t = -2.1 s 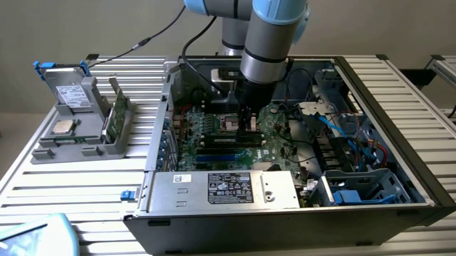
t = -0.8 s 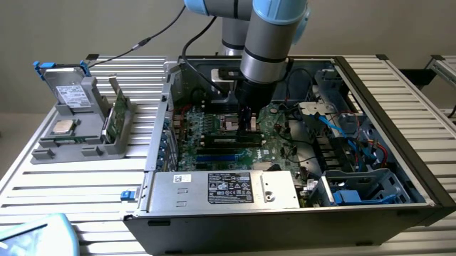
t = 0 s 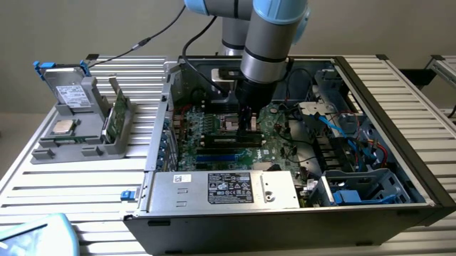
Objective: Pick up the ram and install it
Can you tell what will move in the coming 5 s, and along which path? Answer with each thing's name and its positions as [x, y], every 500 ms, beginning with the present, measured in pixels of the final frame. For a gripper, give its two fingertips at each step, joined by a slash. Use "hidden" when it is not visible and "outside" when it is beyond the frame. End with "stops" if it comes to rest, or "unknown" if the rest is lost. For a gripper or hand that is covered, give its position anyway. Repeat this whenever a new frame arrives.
gripper: [241, 138]/[241, 139] [241, 138]/[241, 139] [241, 138]/[241, 139] [241, 138]/[241, 140] [241, 139]/[241, 140] [241, 139]/[241, 140] [241, 139]/[241, 140] [241, 136]/[242, 142] [240, 134]/[242, 144] [239, 132]/[241, 143] [236, 129]/[238, 141]

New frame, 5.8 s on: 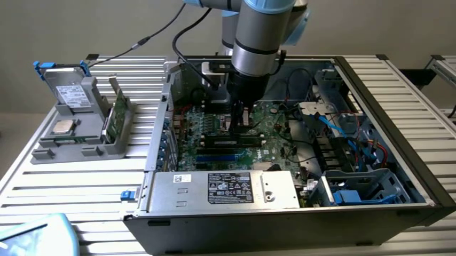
gripper: [233, 130]/[235, 139] [234, 134]/[234, 135] [234, 134]/[234, 135] [234, 134]/[234, 135] [234, 134]/[234, 135] [236, 135]/[236, 135] [242, 135]/[242, 136] [247, 135]/[247, 135] stops

